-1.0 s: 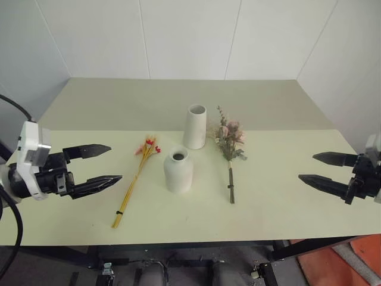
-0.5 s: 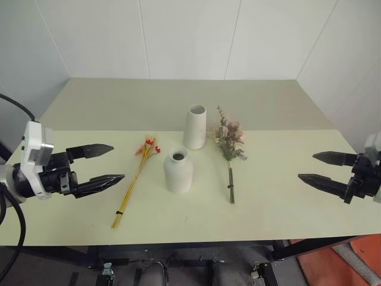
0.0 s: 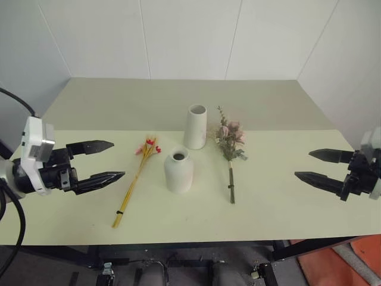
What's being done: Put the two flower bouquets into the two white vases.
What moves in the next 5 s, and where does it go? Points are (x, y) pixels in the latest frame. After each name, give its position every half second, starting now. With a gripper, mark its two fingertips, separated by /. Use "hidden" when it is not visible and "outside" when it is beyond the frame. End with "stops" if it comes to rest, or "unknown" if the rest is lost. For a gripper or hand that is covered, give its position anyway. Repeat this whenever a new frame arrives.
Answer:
pink rose dried bouquet: (229, 151) (227, 151) (229, 150) (228, 150) (224, 132) (214, 87) (203, 42) (192, 44) (195, 44) (196, 33) (197, 44)
yellow-stemmed bouquet with red flowers: (136, 178) (133, 179) (134, 178) (131, 179) (129, 180) stops
left gripper: (114, 144)/(126, 173) (127, 127)/(134, 159) (142, 118)/(146, 151) (150, 116)/(153, 150) (146, 115)/(150, 147) (133, 111)/(143, 140) (120, 107)/(136, 132) (117, 108)/(134, 133) (115, 112)/(130, 137) (113, 113)/(128, 138) (113, 115)/(128, 142)
right gripper: (308, 154)/(294, 173) (280, 137)/(263, 150) (240, 151)/(232, 154) (233, 158)/(224, 161) (226, 138)/(221, 139) (213, 96)/(208, 96) (201, 55)/(195, 54) (190, 62)/(183, 61) (192, 63)/(186, 62) (193, 48)/(186, 46) (196, 63)/(189, 62)

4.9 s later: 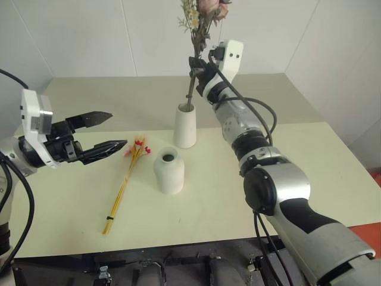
pink rose dried bouquet: (198, 41) (192, 57) (188, 64) (190, 68) (193, 68) (196, 67) stops
yellow-stemmed bouquet with red flowers: (127, 181) (127, 181) (128, 180) (130, 179) (132, 179) (131, 170) (117, 132) (120, 90) (160, 77) (188, 87) (190, 122)
left gripper: (113, 115)/(127, 141) (114, 117)/(129, 144) (115, 117)/(131, 142) (113, 126)/(126, 154) (123, 157)/(134, 170) (128, 170)/(135, 173) (116, 136)/(118, 139) (122, 101)/(123, 105) (163, 88)/(165, 92) (189, 99)/(191, 102) (161, 128)/(173, 145)
right gripper: (196, 59)/(190, 58) (192, 79)/(185, 78) (205, 94)/(186, 98) (224, 122)/(209, 141) (236, 139)/(229, 165) (247, 147)/(244, 178) (251, 149)/(247, 180) (253, 149)/(248, 180) (255, 148)/(248, 178) stops

